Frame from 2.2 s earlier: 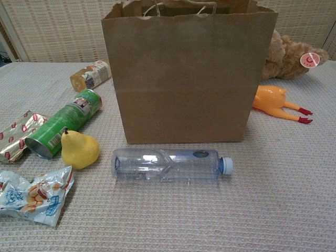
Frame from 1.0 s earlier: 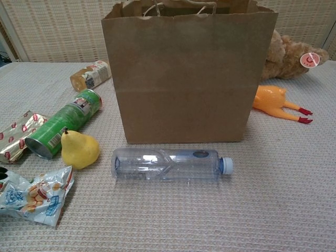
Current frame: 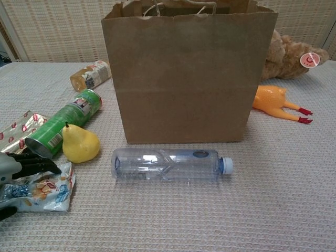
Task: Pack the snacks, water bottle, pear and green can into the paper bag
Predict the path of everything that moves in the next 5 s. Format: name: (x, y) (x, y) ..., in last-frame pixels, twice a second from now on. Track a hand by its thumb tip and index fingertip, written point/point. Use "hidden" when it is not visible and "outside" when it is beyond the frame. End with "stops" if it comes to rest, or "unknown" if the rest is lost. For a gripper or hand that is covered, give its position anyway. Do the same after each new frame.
white and blue snack bag: (36, 190) (10, 150) (5, 36) (53, 9) (134, 2) hidden hidden hidden hidden hidden hidden
five-fingered robot hand: (16, 209)/(61, 172) (0, 189)/(20, 159) outside outside outside (182, 1)/(205, 0) (110, 2)/(135, 0) (53, 3)/(79, 0) outside (2, 154)/(16, 113) (5, 158)/(39, 124)

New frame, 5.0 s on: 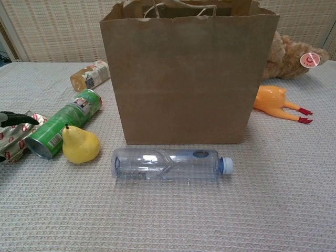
gold foil snack packet: (18, 137) (19, 134) (17, 128) (6, 104) (10, 30) hidden (178, 19) hidden hidden hidden hidden
five-fingered robot hand: (5, 158)/(39, 124) (2, 159)/(34, 128) (7, 142)/(24, 123) (0, 134)/(1, 111) outside outside (171, 12)/(191, 17) (167, 8)/(189, 10) (162, 1)/(186, 0) outside outside

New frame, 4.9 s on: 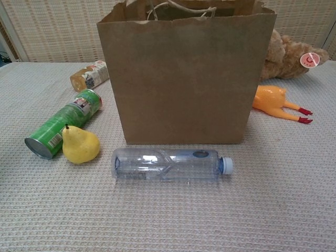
clear plastic water bottle: (170, 165) (170, 165) (170, 165) (170, 165) (170, 165) (170, 165) (170, 165) (162, 164) (141, 163) (91, 132) (66, 85)
five-fingered robot hand: outside outside (8, 224)/(39, 165) (54, 222)/(114, 164) (112, 206)/(166, 159) (140, 199)/(192, 155) (154, 190)/(202, 152) (153, 183)/(192, 151) (140, 177)/(170, 152) (88, 150)/(123, 118) (57, 105)/(95, 68)

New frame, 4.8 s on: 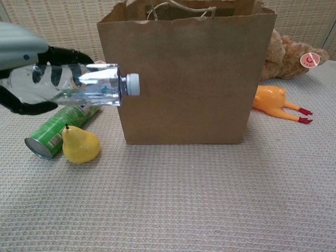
clear plastic water bottle: (66, 85) hidden (79, 2) (151, 6) hidden hidden hidden hidden hidden hidden hidden
five-fingered robot hand: (57, 105)/(95, 68) outside (121, 0)/(152, 0) (163, 9)/(192, 0) (177, 17)/(208, 0) outside outside (4, 102)/(28, 64) (24, 141)/(57, 104) (49, 158)/(84, 123) (70, 155)/(103, 121)

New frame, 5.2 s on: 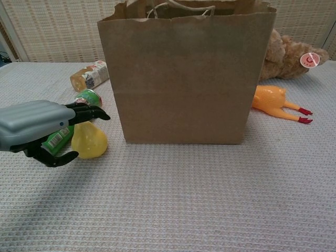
yellow pear: (89, 140) (87, 142) (87, 143) (86, 150) (73, 152) (27, 98) (49, 2) (165, 1) (195, 5) (198, 2) (212, 9)
five-fingered robot hand: (78, 153)/(110, 119) (76, 148)/(108, 114) (83, 154)/(113, 124) (86, 162)/(108, 145) (76, 163)/(96, 148) (31, 109)/(54, 93) (46, 0)/(67, 0) (160, 0)/(184, 0) (202, 1)/(219, 0) (201, 3)/(221, 0) (212, 12)/(231, 0)

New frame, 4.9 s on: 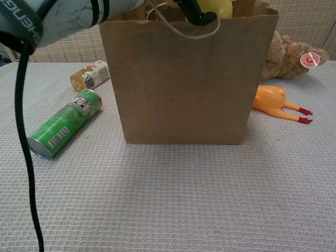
green chip can: (64, 124) (64, 124) (64, 124) (64, 124) (64, 124) (64, 124) (64, 124) (64, 124) (64, 124) (68, 115) (71, 115)
five-fingered robot hand: (216, 15)/(233, 0) (193, 1)/(220, 0) outside outside outside (12, 153)/(19, 117) (41, 151)/(45, 114) (60, 151)/(60, 113) (71, 145)/(68, 110) (72, 139)/(77, 102) (72, 129)/(75, 91)

